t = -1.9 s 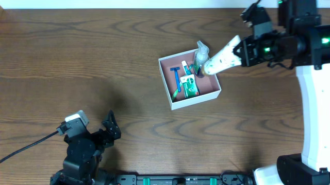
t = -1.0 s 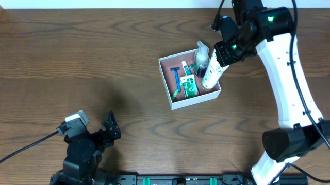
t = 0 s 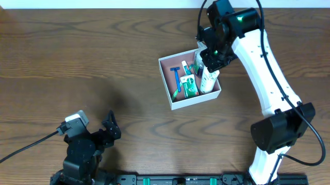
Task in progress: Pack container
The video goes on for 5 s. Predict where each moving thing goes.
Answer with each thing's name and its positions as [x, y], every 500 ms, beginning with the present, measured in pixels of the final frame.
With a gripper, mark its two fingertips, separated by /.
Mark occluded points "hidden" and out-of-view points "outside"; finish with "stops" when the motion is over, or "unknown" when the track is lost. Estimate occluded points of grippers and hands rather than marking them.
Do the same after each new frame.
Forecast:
robot's left gripper: [85, 120]/[111, 112] [85, 120]/[111, 112] [85, 120]/[111, 112] [85, 120]/[111, 112] [85, 120]/[111, 112] [85, 120]/[111, 112] [85, 120]/[111, 112] [85, 120]/[111, 112] [85, 120]/[111, 112] [75, 112]/[104, 106] [77, 107]/[108, 105]
robot's right gripper: [211, 67]/[211, 67] [212, 67]/[212, 67] [212, 68]/[212, 68] [206, 73]/[217, 68] [202, 47]/[231, 37] [259, 29]/[292, 35] [283, 45]/[312, 57] [277, 55]/[304, 66] stops

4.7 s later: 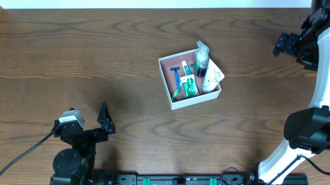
robot's left gripper: [73, 109]/[103, 104] [79, 105]/[110, 105] [84, 103]/[114, 104] [90, 104]/[118, 105] stops
robot's right gripper: [276, 55]/[304, 66] [276, 55]/[304, 66] [276, 55]/[304, 66] [276, 55]/[303, 66] [276, 55]/[303, 66] [276, 55]/[303, 66] [276, 55]/[303, 66] [281, 49]/[315, 57] [254, 76]/[286, 79] [247, 103]/[274, 105] [244, 106]/[270, 107]

